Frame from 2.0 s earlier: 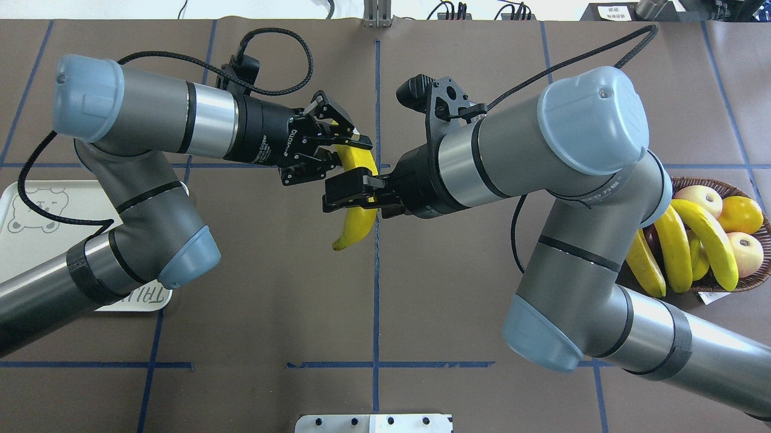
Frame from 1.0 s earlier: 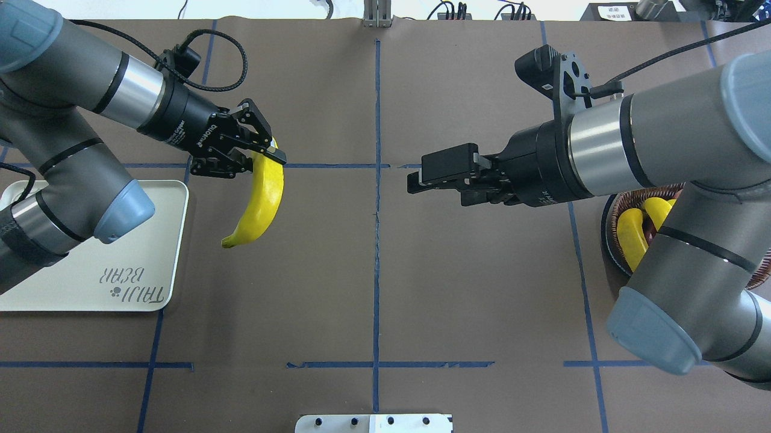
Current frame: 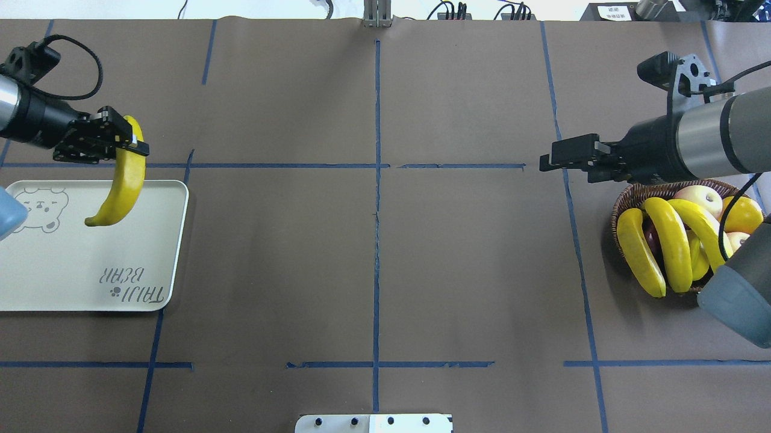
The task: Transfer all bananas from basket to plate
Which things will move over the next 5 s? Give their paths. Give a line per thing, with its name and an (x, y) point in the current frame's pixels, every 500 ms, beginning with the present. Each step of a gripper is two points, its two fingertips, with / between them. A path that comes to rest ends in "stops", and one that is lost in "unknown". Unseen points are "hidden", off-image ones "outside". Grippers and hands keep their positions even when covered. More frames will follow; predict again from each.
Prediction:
curved yellow banana: (125, 178) (71, 205) (38, 226) (25, 227) stops
robot's left gripper: (138, 160)/(150, 152) (80, 182)/(94, 177) (40, 210)/(56, 204) (30, 209)/(47, 205) (25, 210)/(43, 207) (7, 209)/(52, 200) outside/(44, 170) (13, 167)/(55, 154) (25, 165)/(66, 150) stops
robot's right gripper: (543, 165)/(587, 175) (605, 176)/(650, 178) (619, 176)/(664, 179) (622, 172)/(666, 176) (632, 164)/(676, 170) (634, 163)/(678, 169) (661, 165)/(705, 169) (671, 175)/(716, 175) (624, 223)/(667, 217) (607, 246)/(651, 237) (607, 261)/(653, 250)

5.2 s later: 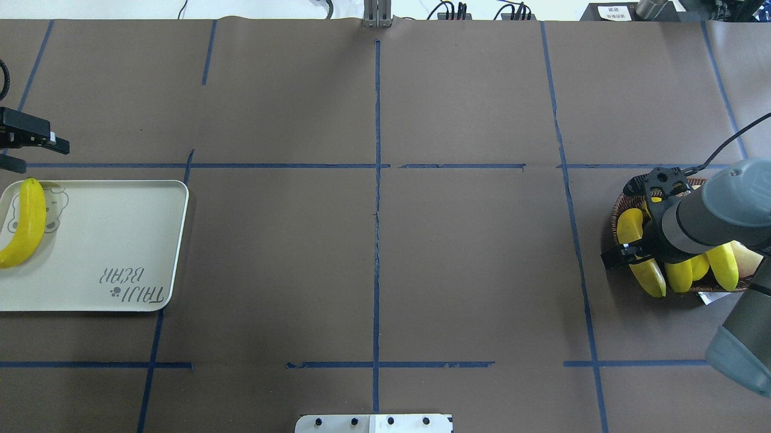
darker yellow banana: (638, 251) (638, 251) (638, 251) (637, 248) (637, 240) (637, 229) (617, 212) (571, 190) (511, 191) (463, 216) (421, 232)
robot's left gripper: (27, 167)/(67, 150) (27, 167)/(67, 150) (28, 167)/(69, 150) (33, 170)/(74, 153) (47, 172)/(87, 154) (50, 170)/(91, 152) (51, 169)/(91, 151) (82, 154)/(121, 131) (190, 147)/(227, 113) (260, 141)/(295, 99) (324, 174)/(358, 129)
robot's right gripper: (609, 264)/(655, 253) (611, 268)/(656, 258) (610, 269)/(654, 259) (620, 264)/(647, 257) (628, 256)/(651, 249) (626, 245)/(650, 238) (605, 228)/(629, 221) (557, 205)/(581, 199) (495, 197)/(519, 196) (449, 233)/(474, 230) (399, 252)/(425, 246)

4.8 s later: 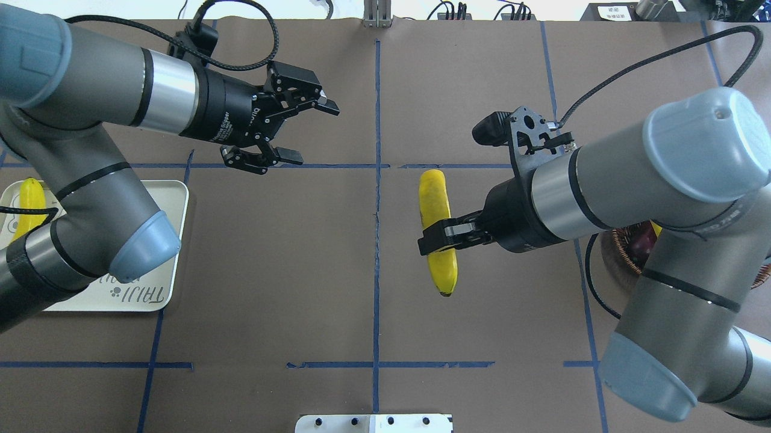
darker yellow banana: (437, 231) (403, 233) (394, 233) (394, 235) (392, 239) (383, 232) (354, 215) (262, 184) (158, 201) (83, 221) (59, 234)
robot's left gripper: (303, 158)/(336, 113) (339, 192)/(374, 148) (366, 211)/(403, 169) (383, 216)/(410, 187) (387, 212)/(406, 192) (385, 212)/(404, 192) (351, 193)/(368, 174) (261, 163)/(278, 146) (161, 174)/(181, 165) (77, 200)/(100, 198) (59, 214)/(84, 215)
robot's right gripper: (421, 247)/(445, 242) (386, 252)/(412, 246) (379, 251)/(405, 245) (378, 252)/(404, 245) (377, 252)/(405, 245) (369, 254)/(422, 240) (387, 256)/(440, 241) (442, 245)/(491, 235) (481, 227)/(529, 222) (493, 220)/(541, 217) (496, 217)/(544, 215)

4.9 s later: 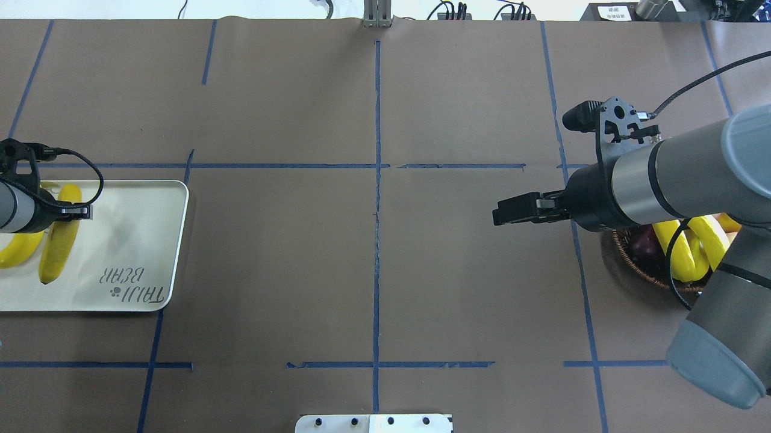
bright yellow banana: (669, 235) (669, 235) (669, 235) (669, 235) (669, 235) (669, 235) (669, 235) (669, 235) (669, 235) (675, 215) (613, 185)
robot's left gripper: (61, 213)/(86, 214) (51, 217)/(76, 219) (41, 217)/(77, 221) (46, 218)/(97, 223) (80, 209)/(133, 210) (139, 211)/(191, 205) (160, 215)/(212, 208) (162, 215)/(214, 207) (166, 218)/(217, 211) (173, 221)/(223, 215) (185, 216)/(236, 209)
robot's right gripper: (496, 217)/(544, 215) (496, 216)/(545, 214) (497, 215)/(545, 213) (509, 210)/(558, 208) (570, 216)/(619, 217) (621, 227)/(673, 227) (642, 242)/(693, 234) (647, 248)/(696, 238) (658, 250)/(681, 244) (665, 232)/(688, 228) (606, 196)/(629, 193)

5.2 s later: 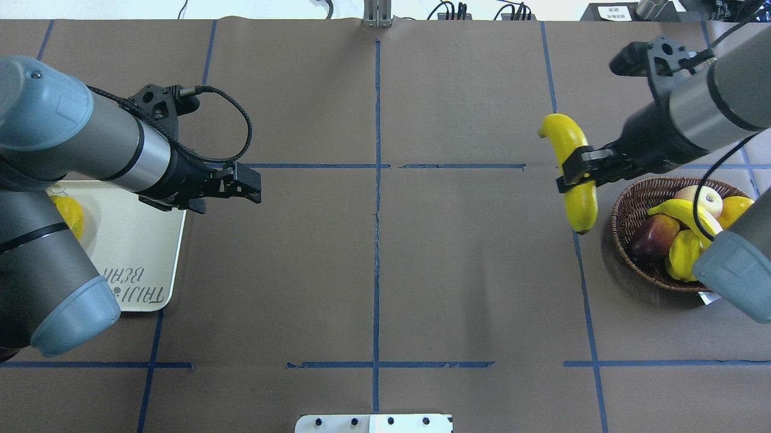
bright yellow banana: (575, 172) (474, 187) (412, 215) (382, 229) (375, 228) (376, 227) (378, 228) (373, 226) (345, 218) (254, 208) (151, 223)
robot's left gripper: (204, 208)/(255, 199) (265, 188)/(306, 161) (302, 174)/(330, 131) (334, 163)/(360, 113) (352, 189)/(380, 142) (366, 205)/(393, 161) (379, 197)/(395, 171) (379, 195)/(393, 172) (353, 185)/(367, 163) (258, 177)/(274, 161) (158, 196)/(177, 187)
robot's right gripper: (560, 187)/(583, 186) (456, 200)/(481, 200) (393, 233)/(418, 232) (363, 248)/(389, 245) (357, 248)/(383, 245) (358, 243)/(384, 241) (359, 243)/(385, 241) (351, 243)/(397, 239) (374, 247)/(431, 243) (424, 251)/(480, 248) (449, 247)/(505, 245)

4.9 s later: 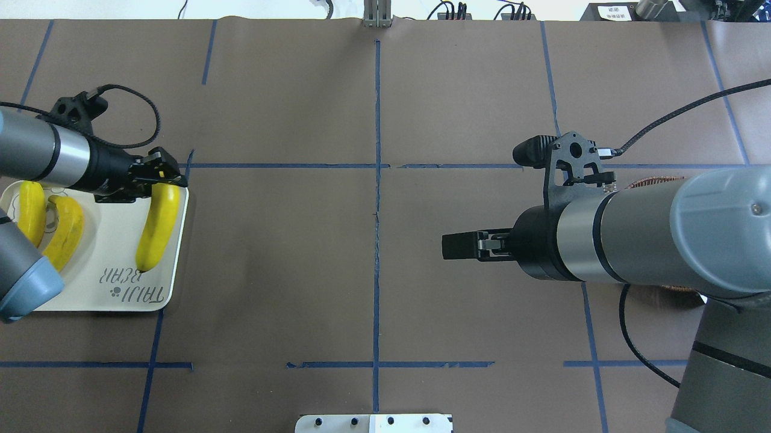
bright yellow banana: (159, 220) (113, 237) (95, 236) stops
robot's left gripper: (171, 192)/(189, 181) (121, 212)/(140, 204) (102, 213)/(122, 207) (81, 214)/(125, 205) (97, 217)/(140, 208) (123, 218)/(163, 209) (126, 194)/(167, 189) (138, 187)/(179, 180) stops
robot's right gripper: (445, 248)/(501, 246) (456, 240)/(511, 240) (458, 238)/(513, 238) (465, 233)/(520, 233) (512, 228)/(567, 227) (601, 218)/(655, 214) (675, 216)/(725, 208) (694, 225)/(735, 213) (697, 233)/(733, 222) (695, 233)/(731, 222) (694, 237)/(729, 227)

